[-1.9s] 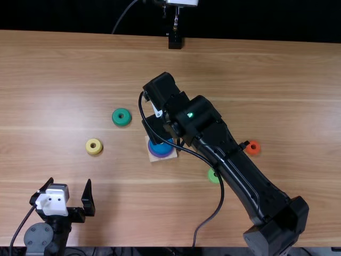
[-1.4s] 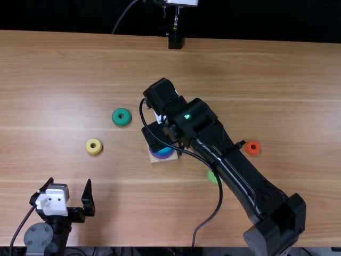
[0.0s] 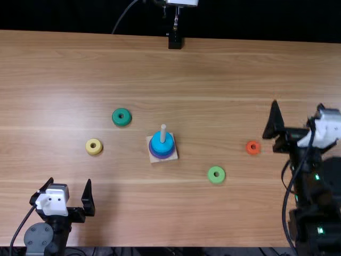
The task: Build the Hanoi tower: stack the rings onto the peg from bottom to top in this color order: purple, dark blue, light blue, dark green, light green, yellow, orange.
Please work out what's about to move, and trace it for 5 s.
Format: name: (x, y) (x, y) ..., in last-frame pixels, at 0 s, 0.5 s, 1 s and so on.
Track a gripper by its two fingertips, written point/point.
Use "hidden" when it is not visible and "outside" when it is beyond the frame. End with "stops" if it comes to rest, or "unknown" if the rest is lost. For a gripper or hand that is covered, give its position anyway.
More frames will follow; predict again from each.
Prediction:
robot's left gripper: (55, 179)/(90, 181) (55, 179)/(90, 181) (55, 179)/(90, 181) (55, 179)/(90, 181) (55, 179)/(90, 181) (55, 179)/(90, 181) (53, 178)/(89, 179) (41, 161)/(81, 162) (37, 146)/(78, 145) (66, 122)/(102, 123) (94, 107)/(126, 111)
robot's right gripper: (274, 101)/(318, 103) (252, 160)/(292, 153) (253, 174)/(290, 173) (250, 178)/(286, 178) stops

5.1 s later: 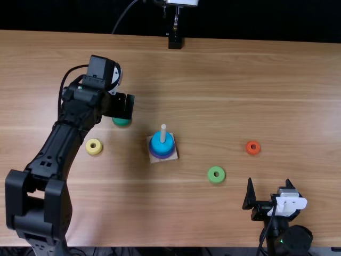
robot's left gripper: (97, 101)/(128, 106) (103, 107)/(132, 114) (108, 111)/(137, 119) (109, 115)/(136, 124) (114, 116)/(131, 122) (108, 117)/(127, 123) (100, 111)/(122, 117) (127, 105)/(150, 115) (144, 114)/(166, 125) (146, 116)/(167, 126) (151, 119)/(171, 129)

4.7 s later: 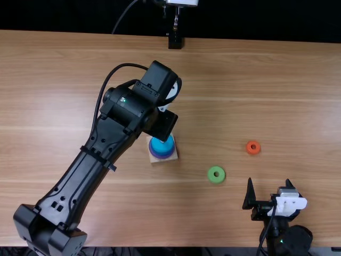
robot's left gripper: (147, 116)/(168, 126) (152, 121)/(172, 131) (151, 124)/(171, 135) (151, 128)/(171, 138) (152, 129)/(176, 142) (149, 124)/(178, 140) (122, 60)/(162, 74) (38, 116)/(82, 116) (36, 168)/(76, 165) (45, 188)/(82, 186) (50, 179)/(86, 178)

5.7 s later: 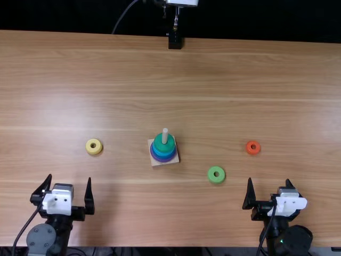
robot's right gripper: (250, 178)/(286, 179) (250, 179)/(286, 179) (250, 179)/(286, 179) (250, 178)/(286, 179) (258, 176)/(296, 177) (262, 143)/(307, 138) (209, 154)/(243, 148) (198, 171)/(230, 167) (198, 177)/(228, 173) (196, 174)/(225, 170) (196, 176)/(225, 172)

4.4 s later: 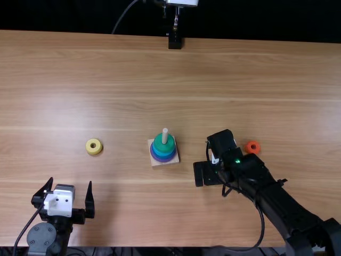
robot's right gripper: (196, 174)/(225, 170) (196, 176)/(225, 172) (203, 175)/(220, 173) (202, 168)/(219, 165) (196, 147)/(215, 143) (172, 133)/(192, 127) (161, 129)/(180, 123) (154, 130)/(173, 123) (153, 132)/(172, 124) (154, 134)/(173, 127) (152, 140)/(180, 129)

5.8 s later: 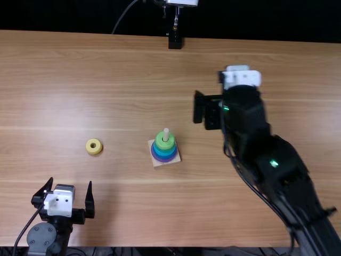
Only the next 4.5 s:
robot's left gripper: (55, 179)/(91, 183) (55, 179)/(91, 183) (55, 179)/(91, 183) (55, 179)/(91, 183) (55, 179)/(91, 183) (55, 179)/(91, 183) (55, 179)/(91, 183) (54, 179)/(90, 183) (42, 164)/(83, 169) (41, 131)/(83, 137)
robot's right gripper: (197, 91)/(237, 87) (260, 128)/(302, 126) (271, 168)/(312, 171) (259, 177)/(296, 179) (252, 180)/(287, 182) stops

